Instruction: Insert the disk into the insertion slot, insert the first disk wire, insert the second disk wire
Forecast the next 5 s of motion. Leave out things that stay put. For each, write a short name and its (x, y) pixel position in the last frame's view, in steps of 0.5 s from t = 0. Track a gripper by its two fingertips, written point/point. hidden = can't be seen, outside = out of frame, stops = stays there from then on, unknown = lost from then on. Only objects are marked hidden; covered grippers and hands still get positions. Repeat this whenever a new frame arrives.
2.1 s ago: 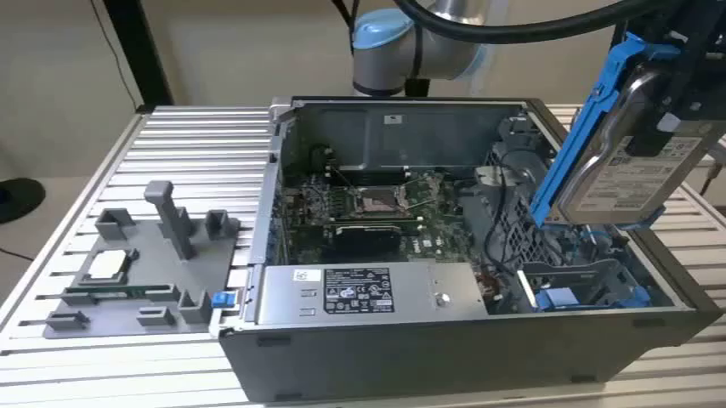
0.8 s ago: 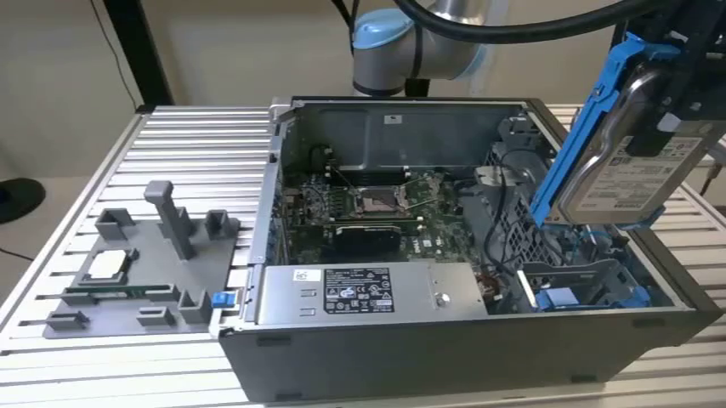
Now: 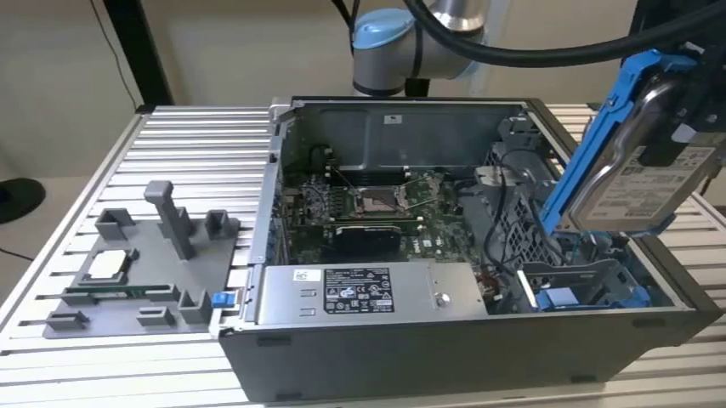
hard disk in blue caddy: (638, 150) (634, 160) (631, 170) (628, 180) (625, 190) (620, 198) (616, 207) (611, 216) (606, 225) (600, 233) (597, 240)
gripper: (638, 150)/(638, 150) (639, 162)/(639, 162) (638, 173)/(638, 173) (633, 181)/(633, 181) (626, 190)/(626, 190) (621, 198)/(621, 198) (618, 205)/(618, 205) (614, 213)/(614, 213) (610, 220)/(610, 220) (605, 227)/(605, 227) (601, 233)/(601, 233)

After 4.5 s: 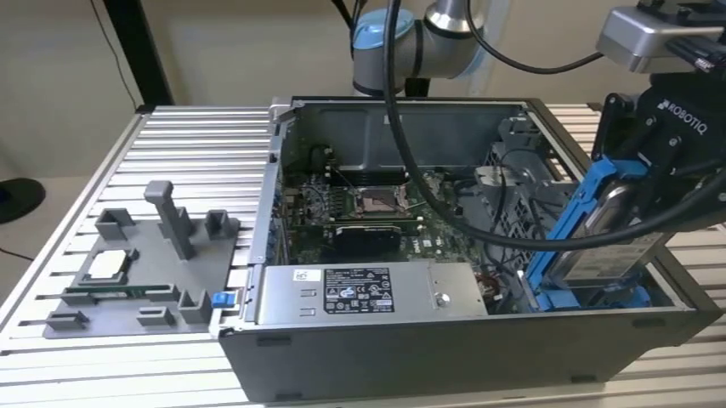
hard disk in blue caddy: (600, 233) (597, 240) (594, 246) (587, 258) (568, 291) (564, 298) stops
gripper: (605, 227)/(605, 227) (601, 233)/(601, 233) (596, 240)/(596, 240) (578, 200)/(631, 270) (581, 196)/(634, 266) (588, 184)/(645, 254) (590, 182)/(647, 250) (583, 178)/(637, 243) (574, 174)/(626, 235) (570, 174)/(623, 233) (567, 175)/(624, 234)

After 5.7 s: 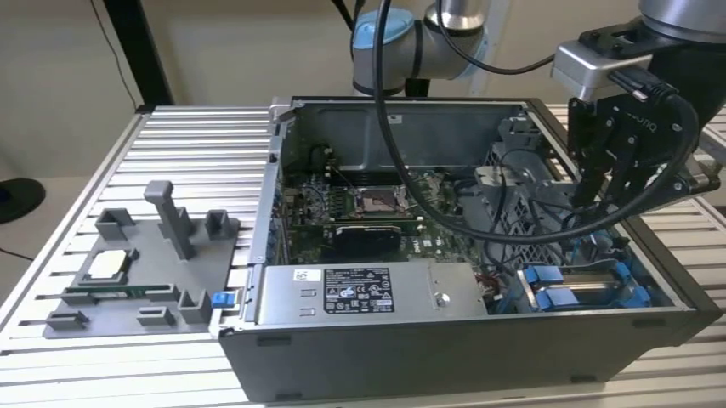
gripper: (567, 176)/(626, 236) (565, 176)/(626, 235) (562, 177)/(627, 235) (560, 178)/(628, 234) (560, 178)/(628, 235) (559, 179)/(627, 235) (566, 189)/(616, 230) (585, 215)/(585, 215) (587, 216)/(587, 216) (592, 217)/(592, 217) (593, 218)/(593, 218)

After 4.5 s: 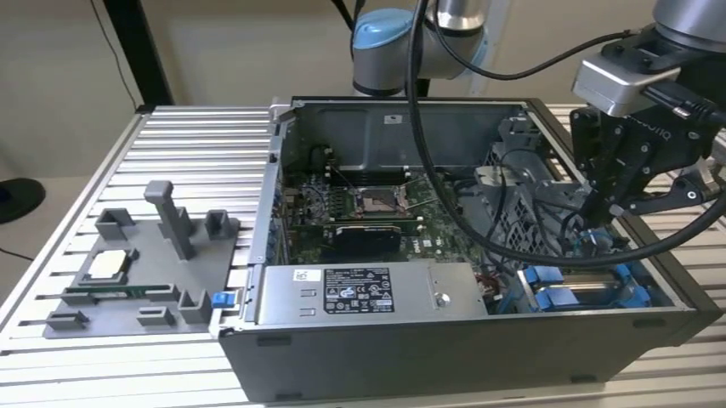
gripper: (592, 217)/(592, 217) (593, 218)/(593, 218) (594, 219)/(594, 219) (595, 221)/(595, 221) (599, 224)/(599, 224) (605, 226)/(605, 226) (611, 229)/(611, 229) (611, 229)/(611, 229) (613, 231)/(613, 231) (614, 236)/(614, 236) (609, 237)/(609, 237)

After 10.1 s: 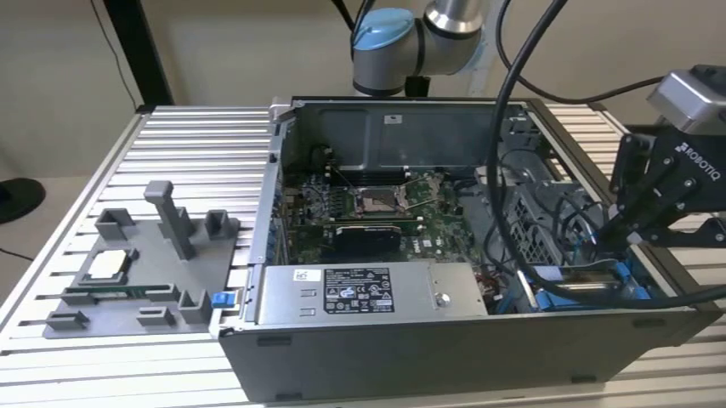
gripper: (607, 241)/(607, 241) (608, 244)/(608, 244) (609, 247)/(609, 247) (609, 248)/(609, 248) (604, 251)/(604, 251) (604, 255)/(604, 255) (602, 258)/(602, 258) stops

